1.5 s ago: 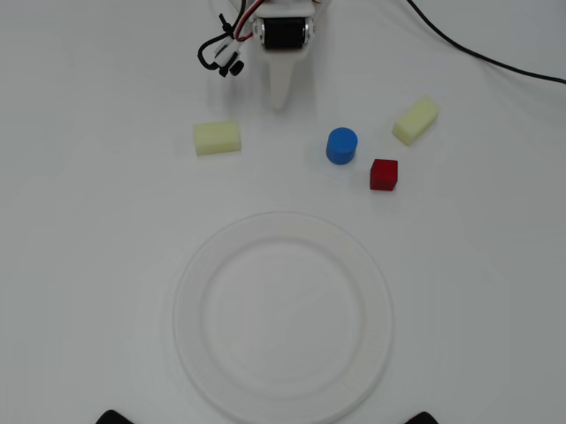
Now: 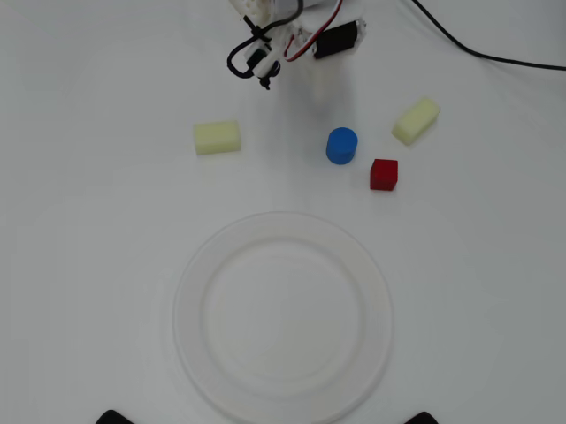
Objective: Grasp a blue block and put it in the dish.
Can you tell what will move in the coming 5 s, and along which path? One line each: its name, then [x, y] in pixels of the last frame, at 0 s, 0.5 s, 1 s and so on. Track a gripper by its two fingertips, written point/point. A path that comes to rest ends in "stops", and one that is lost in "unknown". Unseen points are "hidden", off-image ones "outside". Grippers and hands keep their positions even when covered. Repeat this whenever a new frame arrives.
blue cylinder block: [341, 146] [341, 146] [341, 146] [338, 140] [313, 135] [283, 152] [284, 181] [284, 210] [285, 230] [287, 238] [287, 238]
gripper: [312, 78]/[319, 92] [324, 100]/[346, 152] [331, 112]/[353, 160] [329, 114]/[341, 140] [321, 119]/[325, 128] [260, 156]/[263, 161] [262, 211]/[264, 220] [287, 212]/[289, 221] [289, 198]/[297, 244] [275, 111]/[285, 164] [269, 80]/[277, 117]

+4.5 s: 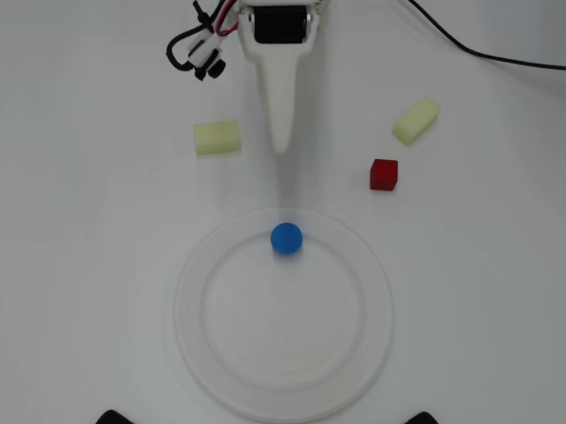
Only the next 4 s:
gripper: [275, 111]/[285, 164] [269, 80]/[277, 117] [266, 89]/[268, 126] [274, 89]/[274, 89] stops

